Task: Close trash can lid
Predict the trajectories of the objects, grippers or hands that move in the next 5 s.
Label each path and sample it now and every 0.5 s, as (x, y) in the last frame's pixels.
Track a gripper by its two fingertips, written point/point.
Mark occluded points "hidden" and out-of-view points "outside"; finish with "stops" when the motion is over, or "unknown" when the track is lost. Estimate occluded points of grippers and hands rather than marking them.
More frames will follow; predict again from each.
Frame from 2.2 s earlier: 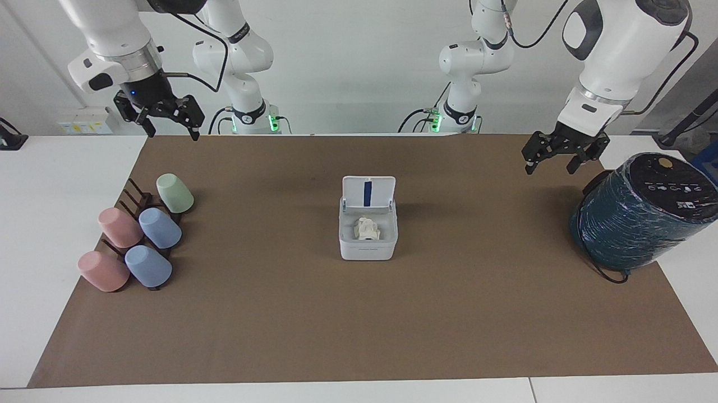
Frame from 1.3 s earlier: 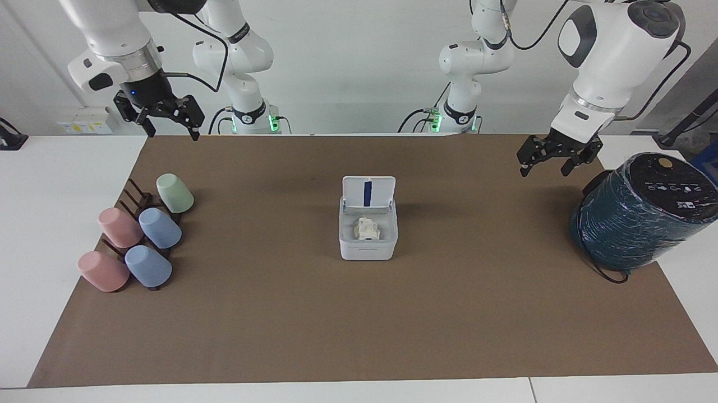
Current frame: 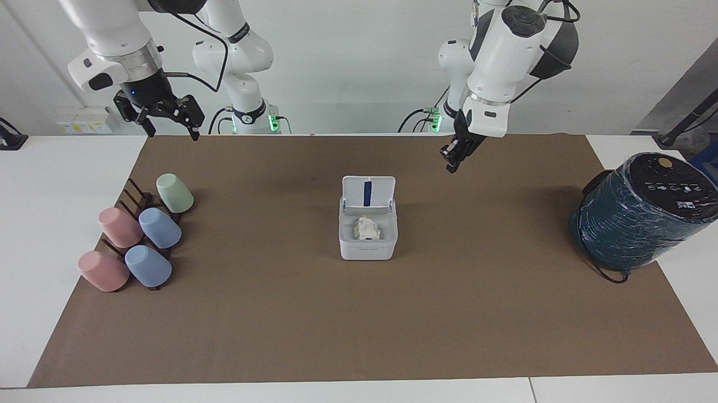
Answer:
white trash can lid: (368, 191) (368, 191) (368, 191) (368, 194) (368, 198) (368, 201) (368, 206) (368, 214) stops
robot's left gripper: (453, 171)/(453, 171) (414, 170)/(414, 169) (391, 171)/(391, 171) (378, 176)/(378, 176) (371, 191)/(372, 191) (368, 205)/(368, 205) (370, 211)/(370, 211) (370, 225)/(370, 225) (369, 230)/(369, 230) stops

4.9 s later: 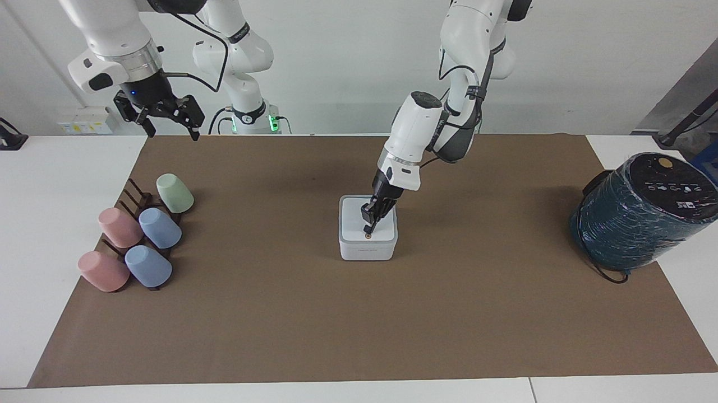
robot's left gripper: (369, 232)/(370, 232) (410, 223)/(410, 223) (497, 204)/(498, 204) (542, 172)/(543, 172) (539, 159)/(545, 158) (537, 160)/(552, 159) (539, 163)/(563, 163) (530, 161)/(570, 161) (529, 161)/(568, 161) (529, 160)/(569, 160) (538, 162)/(578, 160)

